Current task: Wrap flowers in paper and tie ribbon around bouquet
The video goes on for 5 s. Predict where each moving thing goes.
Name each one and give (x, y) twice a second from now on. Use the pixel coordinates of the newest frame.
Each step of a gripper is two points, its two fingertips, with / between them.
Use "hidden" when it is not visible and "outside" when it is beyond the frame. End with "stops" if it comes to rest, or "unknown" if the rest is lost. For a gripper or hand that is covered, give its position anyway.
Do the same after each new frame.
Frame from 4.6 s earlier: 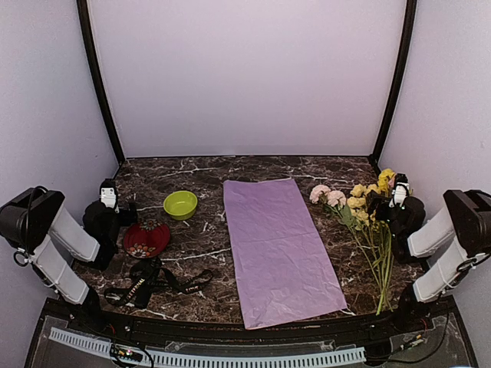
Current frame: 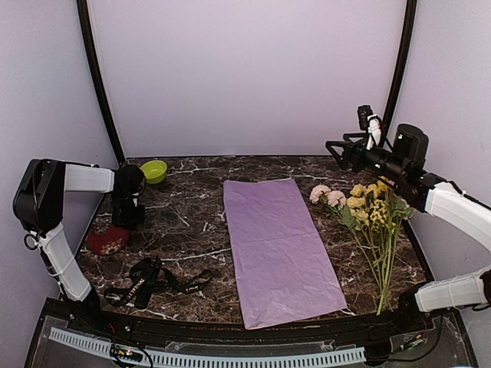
purple and pink wrapping paper: (278, 253) (278, 253) (278, 253) (275, 253) (273, 252) (273, 252) (273, 252) (274, 247) (270, 222) (270, 212) (271, 209)
robot's left gripper: (135, 229)/(135, 229) (176, 209)/(177, 210) (223, 221)/(235, 226) (226, 232)/(238, 238) (225, 233)/(236, 238) (225, 233)/(236, 238) (224, 232)/(235, 238) (222, 224)/(237, 233) (227, 182)/(241, 200) (229, 205)/(242, 241) (231, 206)/(246, 240)
robot's right gripper: (326, 145)/(343, 137) (312, 173)/(327, 171) (306, 224)/(325, 221) (300, 234)/(316, 233) (292, 232)/(302, 234) (295, 229)/(305, 232) (302, 236)/(306, 237) (293, 210)/(293, 210) (275, 158)/(275, 158) (269, 135)/(269, 135) (268, 133)/(268, 133)

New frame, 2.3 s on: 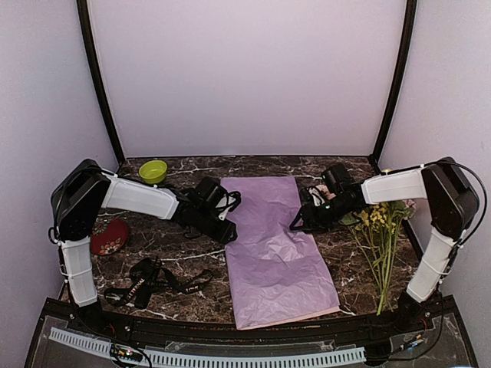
purple and pink wrapping paper: (273, 252) (273, 252) (274, 250) (271, 228) (269, 214) (271, 209) (271, 209) (253, 206) (234, 204) stops
robot's left gripper: (225, 233)/(236, 238) (224, 232)/(235, 238) (223, 231)/(236, 238) (221, 182)/(237, 194) (231, 209)/(241, 242) (230, 205)/(245, 239) (227, 211)/(242, 242) (222, 207)/(222, 207) (173, 209)/(173, 209) (168, 222)/(168, 222) (169, 221)/(169, 221)
robot's right gripper: (291, 228)/(301, 231) (300, 235)/(309, 238) (301, 229)/(301, 229) (280, 177)/(280, 177) (273, 132)/(273, 132) (268, 135)/(268, 135) (268, 131)/(268, 131) (266, 135)/(272, 137) (280, 157)/(294, 158) (276, 213)/(290, 208) (293, 227)/(307, 221)

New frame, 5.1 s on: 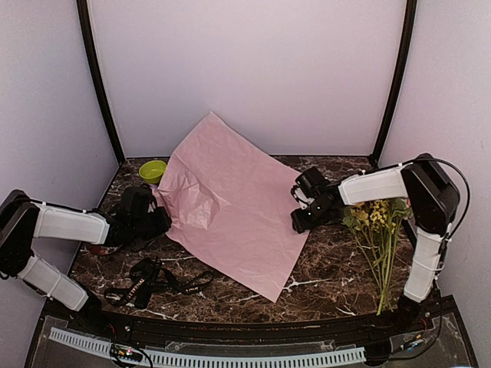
purple and pink wrapping paper: (232, 205) (236, 202) (236, 202) (236, 200) (239, 198) (242, 203) (243, 214) stops
robot's left gripper: (170, 220)/(170, 220) (172, 220)/(173, 220) (172, 220)/(172, 220) (173, 223)/(173, 223) (174, 221)/(174, 221) (163, 217)/(180, 213) (161, 222)/(168, 221) (171, 216)/(172, 216) (174, 214)/(175, 214) (160, 205)/(176, 207) (144, 188)/(165, 190)
robot's right gripper: (296, 229)/(310, 223) (303, 241)/(318, 237) (309, 236)/(320, 243) (292, 237)/(300, 249) (294, 240)/(294, 240) (308, 255)/(308, 255) (297, 273)/(302, 274) (280, 275)/(289, 274) (290, 213)/(298, 213) (318, 212)/(326, 211) (327, 214)/(335, 213)

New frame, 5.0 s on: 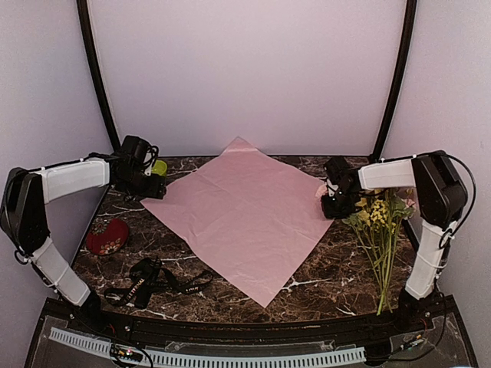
pale pink carnation stem: (348, 223) (348, 223) (348, 223) (351, 220) (319, 196) (287, 172) (255, 151) (238, 165) (237, 171) (238, 172) (280, 141)
pale yellow rose spray: (367, 222) (367, 222) (367, 222) (364, 222) (342, 216) (319, 210) (298, 205) (289, 211) (291, 214) (292, 214) (292, 194)
robot's left gripper: (144, 190)/(166, 192) (173, 190)/(195, 194) (189, 200)/(214, 207) (195, 207)/(219, 214) (199, 208)/(223, 215) (192, 216)/(217, 220) (181, 217)/(207, 220) (180, 224)/(206, 229) (203, 195)/(222, 207) (220, 202)/(227, 217) (221, 214)/(221, 215)
robot's right gripper: (327, 215)/(335, 214) (342, 204)/(350, 204) (353, 234)/(365, 234) (357, 238)/(357, 238) (362, 192)/(362, 192) (302, 150)/(303, 151) (256, 163)/(256, 163) (238, 178)/(238, 178) (240, 185)/(241, 185) (239, 186)/(240, 186) (259, 166)/(259, 166)

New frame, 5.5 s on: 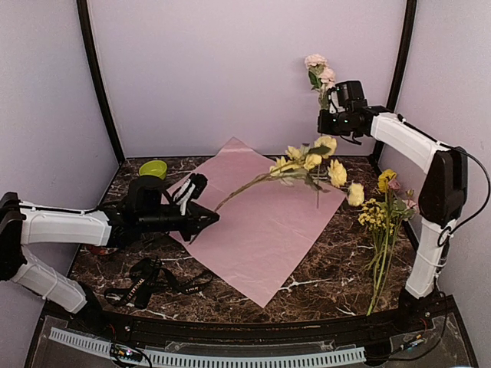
pale pink carnation stem: (320, 111) (309, 119) (298, 127) (262, 151) (239, 181) (238, 192) stops
pale yellow rose spray: (292, 176) (266, 175) (240, 175) (219, 181) (212, 185) stops
sprig of small yellow blossoms: (374, 230) (374, 230) (374, 230) (374, 230) (374, 230) (374, 230) (374, 230) (374, 230) (373, 228) (355, 225) (329, 227)
bright yellow flower with green stem: (384, 230) (384, 230) (384, 230) (384, 230) (384, 230) (384, 230) (384, 230) (384, 230) (382, 230) (375, 231) (367, 233)
dusky pink rosebud stem: (386, 227) (386, 227) (386, 227) (386, 227) (386, 227) (386, 227) (386, 227) (386, 227) (383, 228) (375, 231) (369, 235)
robot's left gripper: (217, 216)/(218, 217) (234, 204)/(235, 203) (232, 221)/(246, 205) (197, 214)/(218, 195) (173, 211)/(200, 200) (169, 198)/(198, 194) (183, 197)/(210, 197) (180, 191)/(207, 193) stops
robot's right gripper: (321, 125)/(322, 125) (344, 139)/(345, 139) (314, 146)/(314, 147) (255, 165)/(256, 166) (238, 182)/(249, 183) (314, 175)/(325, 175) (365, 232)/(379, 233) (369, 241)/(379, 242) (375, 241)/(375, 241) (357, 216)/(357, 216) (332, 240)/(337, 239)

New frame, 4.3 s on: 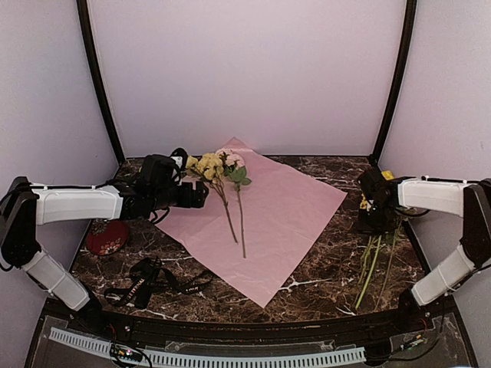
sprig of small yellow blossoms: (369, 225) (329, 225) (330, 231) (337, 227) (309, 179) (252, 168) (230, 198) stops
bright yellow flower with green stem: (379, 230) (368, 233) stops
dusky pink rosebud stem: (378, 229) (368, 235) (369, 237) stops
leafy pink rose stem: (397, 234) (397, 234) (397, 234) (397, 234) (397, 234) (397, 234) (397, 234) (397, 234) (395, 234) (394, 235) (404, 222)
robot's left gripper: (181, 189)/(208, 191) (179, 188)/(207, 190) (179, 188)/(207, 190) (178, 188)/(206, 190) (177, 186)/(205, 187) (172, 180)/(197, 180) (174, 185)/(199, 186) (175, 190)/(199, 192) stops
robot's right gripper: (369, 231)/(369, 231) (333, 235)/(333, 235) (329, 241)/(352, 238) (340, 253)/(341, 253) (329, 180)/(330, 180) (236, 200)/(237, 200) (234, 201)/(248, 200) (353, 209)/(363, 211) (393, 226)/(403, 232) (392, 240)/(397, 244) (407, 221)/(408, 222)

